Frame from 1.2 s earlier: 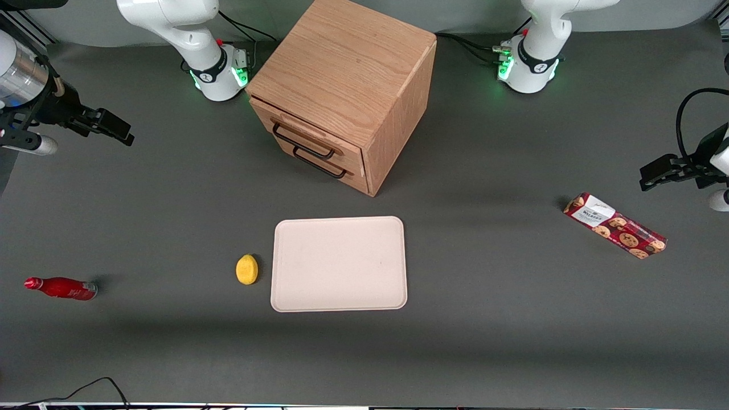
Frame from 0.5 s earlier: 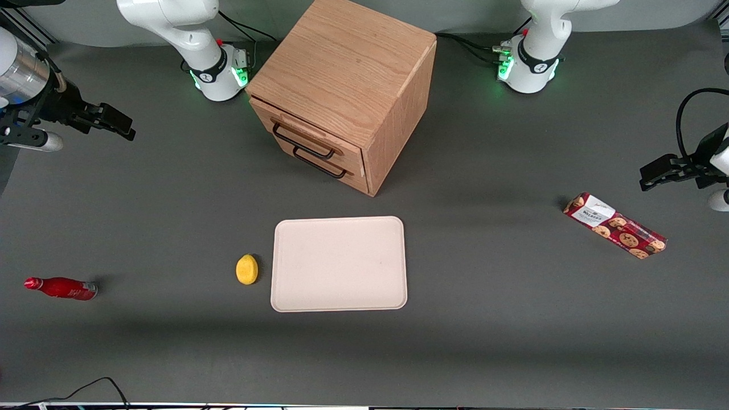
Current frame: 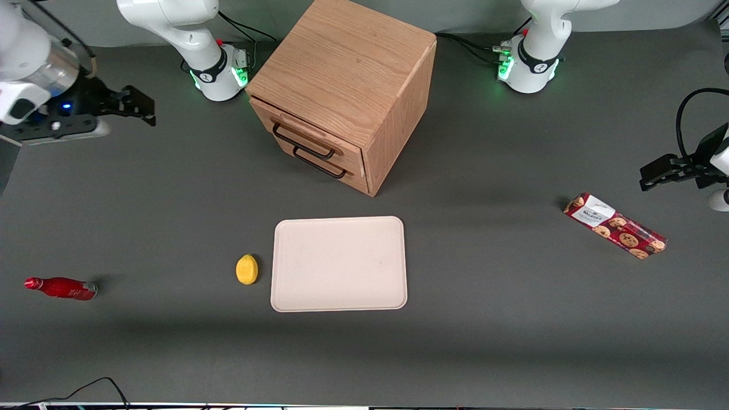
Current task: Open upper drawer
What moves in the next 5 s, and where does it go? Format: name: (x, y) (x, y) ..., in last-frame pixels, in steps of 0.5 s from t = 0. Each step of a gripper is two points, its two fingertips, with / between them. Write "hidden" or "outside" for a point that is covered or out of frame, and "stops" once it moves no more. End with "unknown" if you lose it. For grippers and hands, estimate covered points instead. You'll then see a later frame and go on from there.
wooden upper drawer with black handle: (333, 101) (333, 101) (333, 101) (333, 101) (333, 101) (333, 101) (331, 103) (325, 114) (310, 136) (295, 157) (287, 168)
gripper: (109, 128)/(153, 123) (179, 122)/(217, 100) (246, 141)/(275, 115) (272, 163)/(296, 134) (275, 170)/(297, 142) (282, 169)/(303, 142) (286, 173)/(307, 146) (278, 187)/(300, 161) (256, 214)/(280, 189) (236, 235)/(259, 209) (226, 257)/(249, 230)

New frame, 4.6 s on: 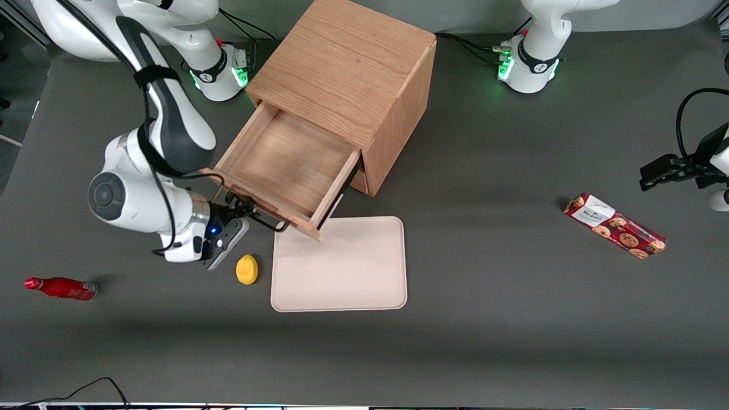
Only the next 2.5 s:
wooden upper drawer with black handle: (292, 162) (285, 170) (280, 178) stops
gripper: (234, 242)/(257, 215) (222, 260)/(246, 232) (215, 263)/(237, 234) (211, 261)/(232, 231) (192, 239)/(215, 208) (126, 168)/(163, 144)

